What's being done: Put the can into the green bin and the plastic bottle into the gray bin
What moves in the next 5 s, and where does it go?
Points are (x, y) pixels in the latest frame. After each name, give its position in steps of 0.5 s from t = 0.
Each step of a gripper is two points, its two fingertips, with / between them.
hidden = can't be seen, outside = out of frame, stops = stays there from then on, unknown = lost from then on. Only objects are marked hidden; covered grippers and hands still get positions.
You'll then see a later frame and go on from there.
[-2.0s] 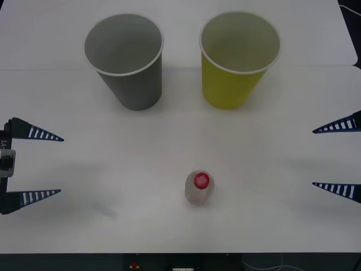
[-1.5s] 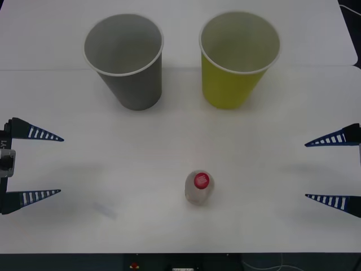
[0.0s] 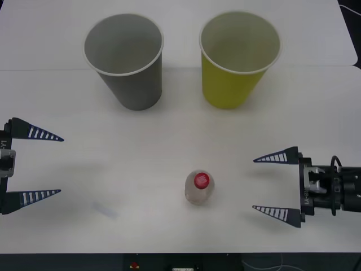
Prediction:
plastic bottle with red cap: (200, 187) (200, 187) (200, 187) (200, 187) (200, 188) (201, 184) (210, 173) (218, 162) (228, 143) (239, 112) (237, 81)
robot's right gripper: (249, 205)/(250, 162) (226, 205)/(228, 164) (200, 208)/(204, 167) (185, 211)/(190, 170) (184, 200)/(187, 179) (186, 191)/(187, 182) (194, 186)/(194, 177) (200, 173)/(201, 164) (211, 155)/(214, 147) (229, 132)/(233, 125) (223, 96)/(226, 88)

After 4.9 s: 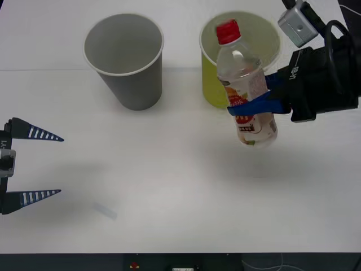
plastic bottle with red cap: (246, 90) (211, 57) (172, 31) (135, 24) (118, 27) (122, 64) (130, 75) (134, 81) stops
robot's right gripper: (228, 106)/(232, 98) (199, 70)/(203, 63) (159, 44)/(164, 36) (113, 27)/(118, 20) (102, 34)/(107, 28) (90, 47)/(112, 18) (97, 45)/(119, 13) (139, 51)/(155, 17) (206, 88)/(209, 45) (268, 131)/(262, 81) (313, 166)/(301, 112)

